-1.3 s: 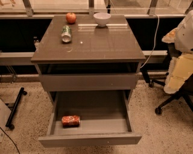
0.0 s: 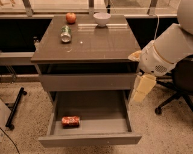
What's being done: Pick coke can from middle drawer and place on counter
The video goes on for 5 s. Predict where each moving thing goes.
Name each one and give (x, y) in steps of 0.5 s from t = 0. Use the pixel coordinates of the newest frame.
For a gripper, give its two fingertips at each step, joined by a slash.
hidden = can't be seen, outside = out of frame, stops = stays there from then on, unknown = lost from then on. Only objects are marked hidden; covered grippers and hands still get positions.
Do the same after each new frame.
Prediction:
gripper with yellow fingers: (135, 101)/(129, 58) (130, 104)/(128, 60) (114, 110)/(117, 67) (95, 114)/(101, 76) (83, 115)/(90, 82) (79, 118)/(85, 87) (76, 120)/(81, 91) (71, 122)/(77, 95) (69, 125)/(76, 99) (69, 127)/(76, 103) (69, 128)/(77, 106)

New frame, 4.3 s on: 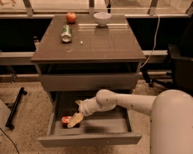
red coke can: (71, 121) (71, 121) (71, 121) (71, 121) (70, 121) (68, 119) (74, 106) (82, 89) (91, 75) (97, 60) (97, 42)
gripper with yellow fingers: (69, 126)/(76, 102) (69, 128)/(77, 105) (70, 129)/(77, 107) (69, 126)/(76, 112) (68, 124)/(73, 115) (68, 122)/(72, 114) (74, 109)/(77, 100) (83, 93)/(86, 83) (92, 79)/(94, 68) (99, 64)/(101, 51) (99, 46)/(101, 34)

